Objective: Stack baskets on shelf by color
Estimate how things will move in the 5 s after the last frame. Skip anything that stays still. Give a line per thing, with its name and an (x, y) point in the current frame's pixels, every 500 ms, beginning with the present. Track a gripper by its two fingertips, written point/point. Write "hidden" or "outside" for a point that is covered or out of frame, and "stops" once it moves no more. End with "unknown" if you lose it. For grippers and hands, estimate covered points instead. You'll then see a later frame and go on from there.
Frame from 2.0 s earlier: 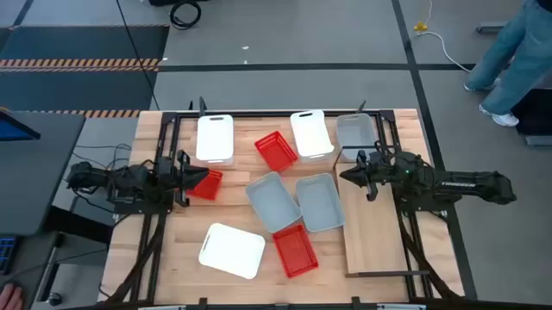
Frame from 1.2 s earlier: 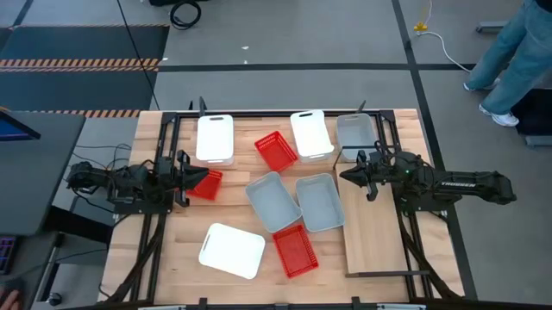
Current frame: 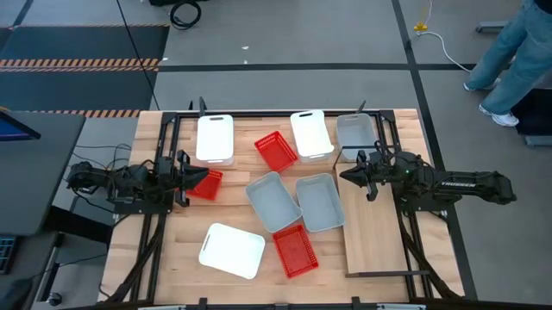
grey plastic basket: (273, 201) (273, 201) (273, 201) (273, 201) (273, 201) (273, 201) (273, 201) (276, 200) (279, 198) (283, 196) (277, 172)
robot's left gripper: (210, 170)/(210, 173) (203, 162)/(203, 165) (240, 152)/(241, 154) (275, 148)/(277, 149) (255, 168)/(260, 174) (245, 167)/(252, 179) (249, 177)/(255, 189) (252, 180)/(259, 191) (255, 188)/(257, 190) (266, 181)/(266, 182) (258, 156)/(258, 156)
robot's right gripper: (339, 173)/(339, 173) (339, 173)/(339, 173) (339, 170)/(339, 170) (347, 160)/(346, 159) (367, 143)/(367, 143) (356, 138)/(355, 138) (357, 139)/(356, 139) (361, 142)/(354, 140) (363, 137)/(356, 136) (348, 138)/(345, 134) (317, 155)/(314, 148)

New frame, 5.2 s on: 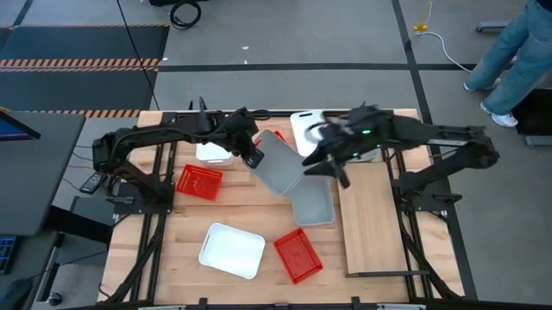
grey plastic basket: (275, 163) (273, 163) (288, 164) (303, 166) (318, 167) (344, 176) (364, 184) (369, 183) (369, 179) stops
robot's left gripper: (257, 155)/(257, 155) (254, 155)/(255, 155) (250, 150)/(251, 150) (259, 145)/(260, 146) (254, 133)/(260, 139) (254, 137)/(257, 142) (255, 143)/(258, 149) (255, 152)/(258, 158) stops
robot's right gripper: (302, 174)/(300, 166) (291, 182)/(287, 172) (296, 185)/(291, 171) (298, 182)/(298, 180) (314, 186)/(315, 185) (323, 191)/(324, 191) (336, 188)/(338, 188) (338, 184)/(339, 183) (338, 178)/(342, 178) (329, 177)/(341, 176) (327, 180)/(341, 177)

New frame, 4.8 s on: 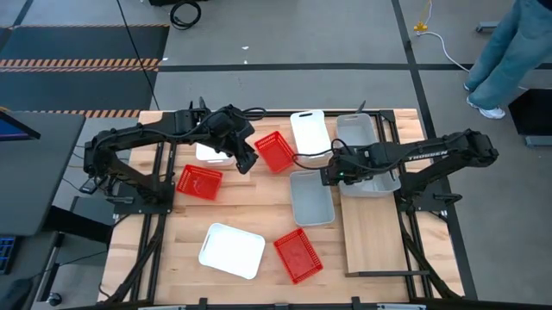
robot's right gripper: (328, 179)/(341, 177) (328, 183)/(341, 179) (335, 177)/(350, 175) (334, 192)/(346, 186) (340, 201)/(351, 194) (354, 203)/(366, 194) (359, 202)/(369, 193) (379, 193)/(389, 185) (382, 190)/(392, 182) (370, 185)/(381, 177) (332, 185)/(340, 176)

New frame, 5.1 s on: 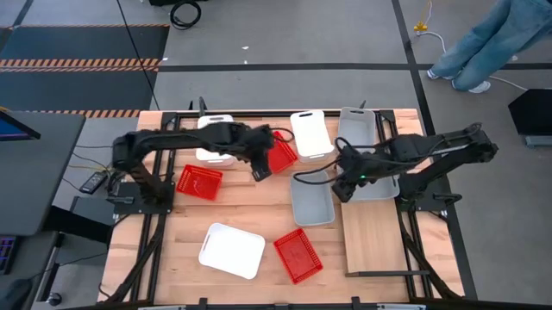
red mesh basket: (276, 151) (276, 151) (275, 152) (267, 156) (275, 173) (277, 192) (284, 195) (286, 194) (289, 194) (292, 195) (297, 201)
robot's left gripper: (261, 153)/(265, 162) (273, 162)/(278, 174) (275, 166)/(280, 178) (263, 178)/(263, 179) (264, 186)/(263, 186) (254, 201)/(254, 201) (260, 202)/(259, 202) (263, 200)/(261, 201) (270, 189)/(266, 194) (274, 177)/(269, 185) (281, 176)/(278, 185)
robot's right gripper: (333, 187)/(341, 178) (344, 192)/(351, 184) (350, 202)/(357, 194) (350, 198)/(356, 189) (349, 181)/(359, 176) (319, 171)/(328, 169) (298, 189)/(308, 186) (301, 196)/(308, 192) (305, 192)/(305, 192) (310, 193)/(310, 193) (318, 201)/(318, 201)

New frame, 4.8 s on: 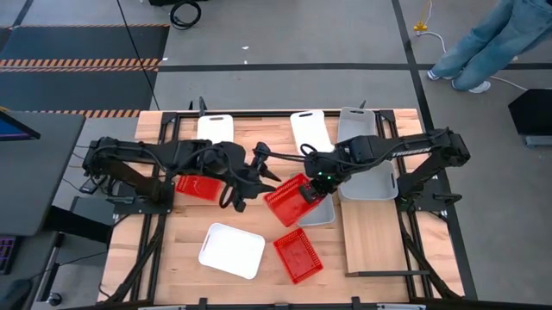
red mesh basket: (293, 200) (303, 204) (309, 200) (308, 186) (289, 185) (299, 164) (320, 162) (337, 195) (346, 233) (359, 244) (371, 246)
robot's left gripper: (280, 175)/(276, 183) (288, 182)/(285, 190) (292, 184)/(290, 189) (294, 174)/(293, 179) (289, 177)/(287, 182) (288, 174)/(287, 179) (265, 159)/(265, 163) (257, 152)/(257, 154) (256, 156)/(256, 157) stops
robot's right gripper: (314, 197)/(314, 197) (335, 210)/(336, 210) (334, 207)/(335, 207) (327, 186)/(327, 186) (304, 182)/(305, 181) (313, 163)/(313, 163) (343, 158)/(343, 158) (362, 199)/(362, 199) (374, 238)/(374, 238) (387, 242)/(387, 242) (397, 238)/(401, 236)

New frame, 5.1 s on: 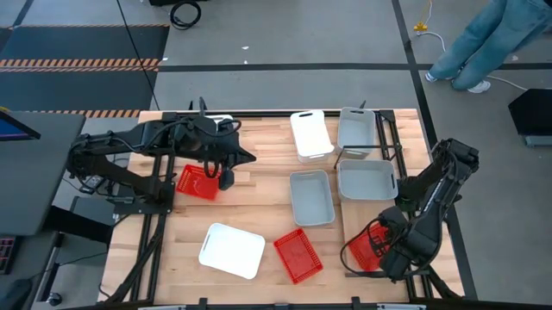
red mesh basket: (373, 246) (377, 246) (379, 247) (381, 249) (381, 249) (378, 253) stops
robot's right gripper: (397, 237)/(402, 235) (379, 226)/(386, 221) (369, 228)/(368, 219) (363, 243)/(359, 233) (367, 244)/(362, 232) (368, 246)/(366, 238) (367, 243)/(367, 242) (370, 242)/(370, 240) (371, 241)/(371, 240) (367, 241)/(366, 233) (332, 219)/(335, 211)

